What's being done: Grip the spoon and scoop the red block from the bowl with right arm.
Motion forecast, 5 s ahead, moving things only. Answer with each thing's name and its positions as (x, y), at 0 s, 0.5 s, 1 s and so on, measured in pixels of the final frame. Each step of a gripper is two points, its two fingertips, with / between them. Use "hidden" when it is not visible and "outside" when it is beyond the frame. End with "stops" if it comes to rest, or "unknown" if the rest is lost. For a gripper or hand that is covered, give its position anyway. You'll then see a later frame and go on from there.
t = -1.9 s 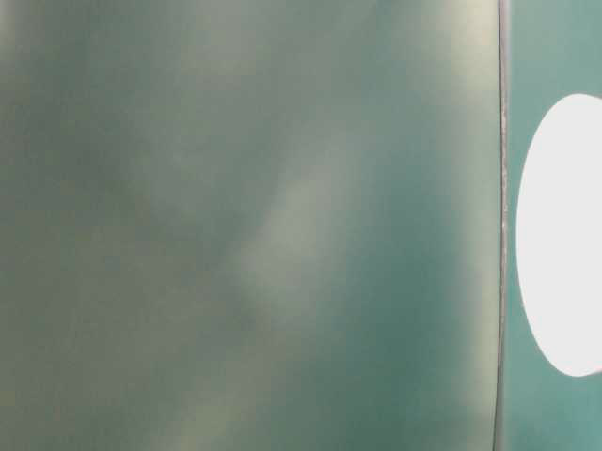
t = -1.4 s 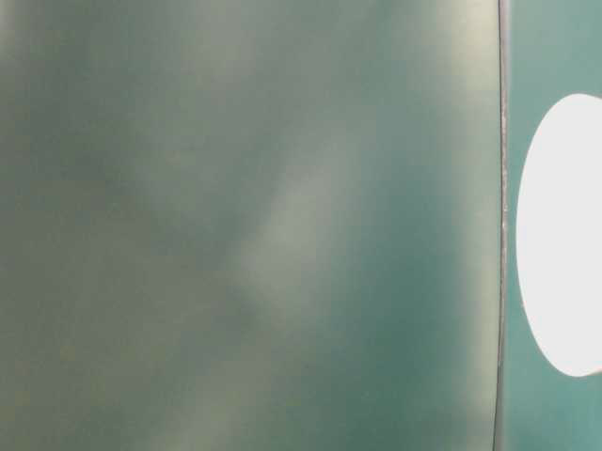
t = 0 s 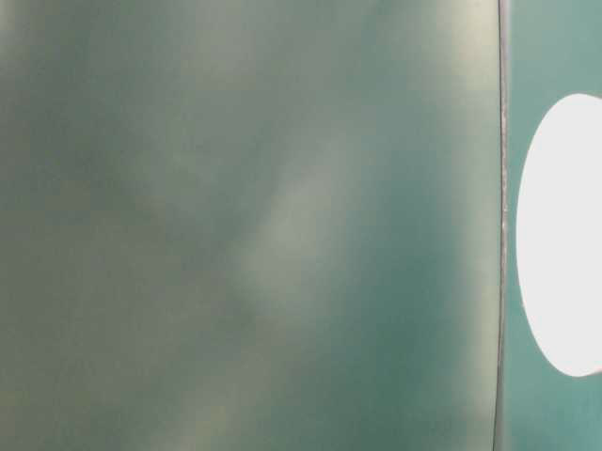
red plastic spoon: hidden hidden hidden hidden (317, 42) (351, 56) (408, 80) (460, 110) (520, 122) (562, 126) (569, 150)
black robot gripper: outside outside outside outside outside outside outside (387, 68)/(394, 54) (446, 94)/(452, 80) (491, 105)/(496, 91) (502, 128)/(508, 114)

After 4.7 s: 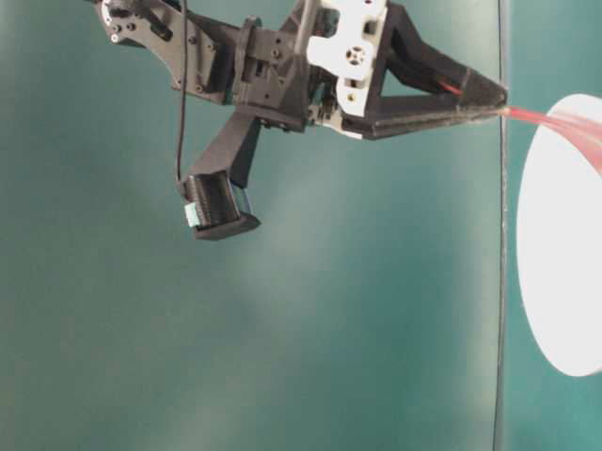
red plastic spoon: (571, 131) (567, 163) (563, 195) (559, 228) (555, 241) (557, 240) (553, 235) (548, 229) (531, 212) (523, 200) (499, 187)
small red-orange block: hidden hidden hidden (600, 321) (599, 325) (600, 324) (591, 319) (578, 313) (554, 287) (537, 276) (507, 263)
black robot gripper: (501, 111)/(507, 97) (503, 139)/(508, 126) (504, 168)/(510, 155) (505, 197)/(511, 185) (499, 208)/(505, 197) (502, 206)/(509, 195) (498, 195)/(505, 185) (491, 183)/(499, 173) (480, 158)/(487, 148) (477, 139)/(486, 130) (459, 122)/(468, 114)

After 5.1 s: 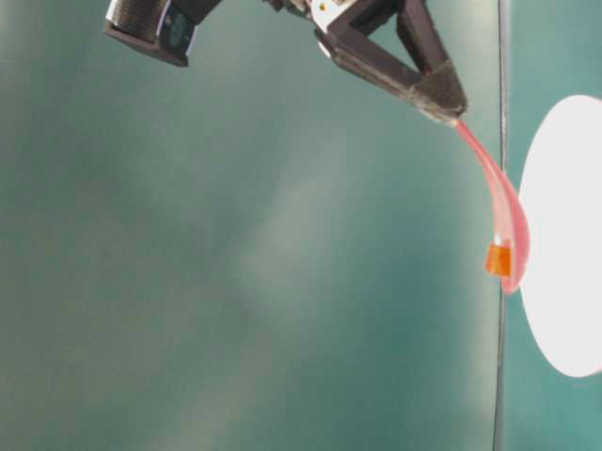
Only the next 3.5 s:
red plastic spoon: (495, 185) (448, 188) (419, 195) (389, 195) stops
small red-orange block: (501, 261) (451, 265) (422, 266) (391, 267) stops
black robot gripper: (455, 119)/(465, 111) (410, 122)/(419, 115) (379, 129)/(389, 121) (351, 128)/(361, 120) stops

